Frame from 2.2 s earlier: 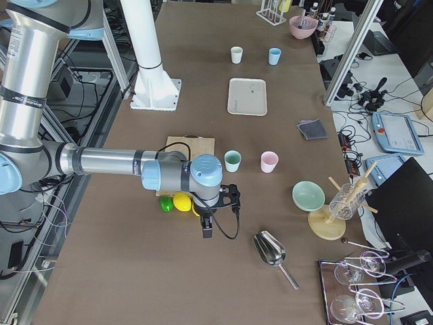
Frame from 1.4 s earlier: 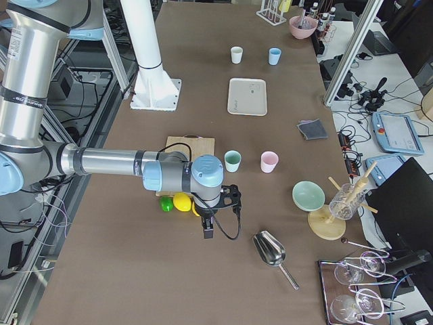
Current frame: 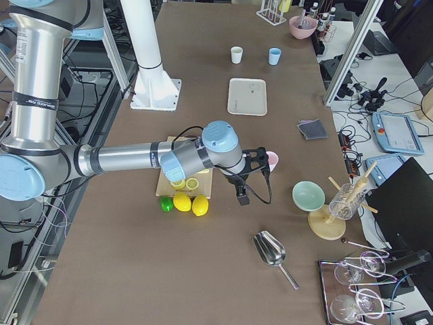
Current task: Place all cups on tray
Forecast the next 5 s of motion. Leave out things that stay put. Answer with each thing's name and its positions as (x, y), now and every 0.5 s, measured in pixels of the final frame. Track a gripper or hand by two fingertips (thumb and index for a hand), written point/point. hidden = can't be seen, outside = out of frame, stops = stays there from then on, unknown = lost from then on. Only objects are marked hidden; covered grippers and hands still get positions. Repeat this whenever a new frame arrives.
white cup: (236, 55) (236, 55) (236, 55) (236, 55) (236, 56) (237, 57) (240, 61) (242, 68) (241, 76) (241, 79) (241, 79)
hand on the left: outside outside outside outside outside (379, 21)/(374, 19) (378, 23)/(373, 21) (379, 27)/(374, 26) (384, 33)/(379, 32) (385, 36)/(381, 35) (385, 36)/(381, 36)
hand on the right: outside outside outside outside (397, 8)/(393, 8) (393, 20)/(387, 21) (392, 34)/(386, 36) (392, 43)/(386, 45) stops
robot's left gripper: outside (245, 5)/(243, 6) (239, 29)/(238, 33) (238, 41)/(237, 46) (239, 47)/(239, 51) (237, 53)/(237, 53) (242, 57)/(242, 57) (243, 67)/(243, 68) (242, 74)/(242, 75) (245, 67)/(244, 70) (251, 30)/(248, 38)
robot's right gripper: (243, 178)/(247, 201) (250, 161)/(251, 182) (250, 159)/(250, 178) (250, 159)/(250, 178) (250, 159)/(250, 178) (250, 159)/(250, 179) (249, 160)/(249, 179) (249, 162)/(248, 181) (248, 162)/(248, 181) (252, 160)/(252, 178) (271, 155)/(273, 173)

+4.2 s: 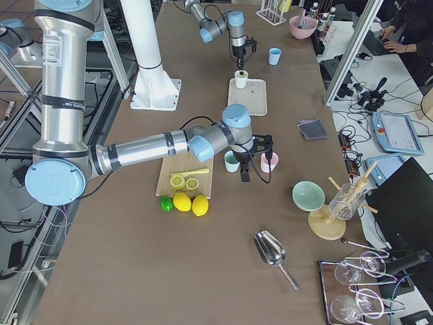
pink cup: (269, 162) (269, 162) (269, 162) (270, 159) (272, 146) (274, 134) (270, 115) (264, 106) (259, 103) stops
hand on the left: (386, 36)/(381, 35) (385, 36)/(381, 35) (385, 36)/(380, 36) (385, 37)/(380, 36) (384, 37)/(380, 36) (384, 37)/(379, 35) (383, 36)/(378, 34) (381, 34)/(375, 32) (378, 32)/(373, 30) stops
robot's left gripper: (242, 74)/(242, 75) (249, 51)/(248, 57) (252, 21)/(248, 28) (252, 18)/(248, 25) (252, 18)/(248, 26) (254, 20)/(249, 27) (254, 20)/(250, 28) (254, 21)/(250, 28) (254, 21)/(250, 28) (260, 25)/(256, 33) (274, 33)/(273, 41)
robot's right gripper: (248, 161)/(248, 180) (260, 157)/(261, 176) (274, 154)/(276, 170) (268, 160)/(270, 173) (266, 166)/(267, 170) (274, 148)/(274, 149) (269, 117)/(269, 117) (257, 102)/(256, 103) (259, 99)/(256, 105) (265, 93)/(260, 105) (257, 108)/(255, 122)

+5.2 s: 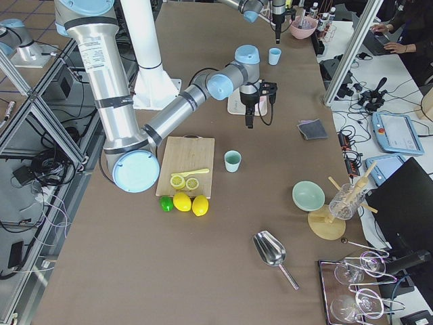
blue cup: (274, 56) (274, 56) (274, 56) (273, 58) (268, 67) (263, 74) (258, 82) stops
green cup: (232, 161) (232, 161) (232, 161) (232, 161) (232, 161) (232, 161) (232, 161) (232, 161) (232, 161) (233, 157) (237, 142)
hand on the left: (376, 31)/(370, 29) (378, 34)/(372, 32) (379, 36)/(373, 35) (380, 38)/(374, 37) (380, 39)/(374, 36) (380, 39)/(374, 37) (380, 40)/(375, 39) (379, 38)/(374, 37) (378, 36)/(372, 34) stops
robot's left gripper: (277, 37)/(277, 44) (278, 44)/(276, 51) (274, 51)/(272, 56) (275, 55)/(275, 55) (269, 64)/(269, 64) (260, 77)/(260, 77) (259, 77)/(258, 80) (267, 49)/(265, 56) (267, 29)/(263, 35) stops
robot's right gripper: (253, 112)/(251, 128) (248, 118)/(247, 134) (247, 120)/(246, 136) (246, 123)/(245, 139) (241, 138)/(242, 154) (239, 150)/(240, 168) (238, 152)/(240, 169) (239, 154)/(239, 171) (236, 156)/(237, 172) (233, 159)/(233, 173) (232, 166)/(232, 168)

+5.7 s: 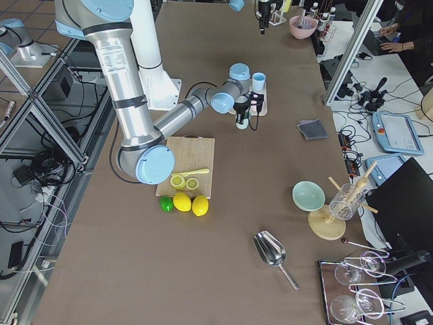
green cup: (242, 120) (242, 100) hidden hidden hidden (242, 98) stops
hand on the right: (386, 43)/(380, 45) (389, 43)/(383, 45) (390, 47)/(384, 50) (390, 52)/(385, 55) (390, 56)/(386, 60) stops
robot's left gripper: (266, 29)/(262, 35) (266, 29)/(262, 35) (266, 29)/(262, 36) (265, 27)/(261, 33) (260, 7)/(256, 14) outside/(243, 3) outside outside stops
robot's right gripper: (241, 123)/(241, 123) (239, 102)/(239, 103) (241, 97)/(240, 101) (255, 95)/(251, 107) (260, 129)/(262, 145) (242, 180)/(247, 201) (214, 212)/(215, 235) (212, 214)/(212, 238) stops

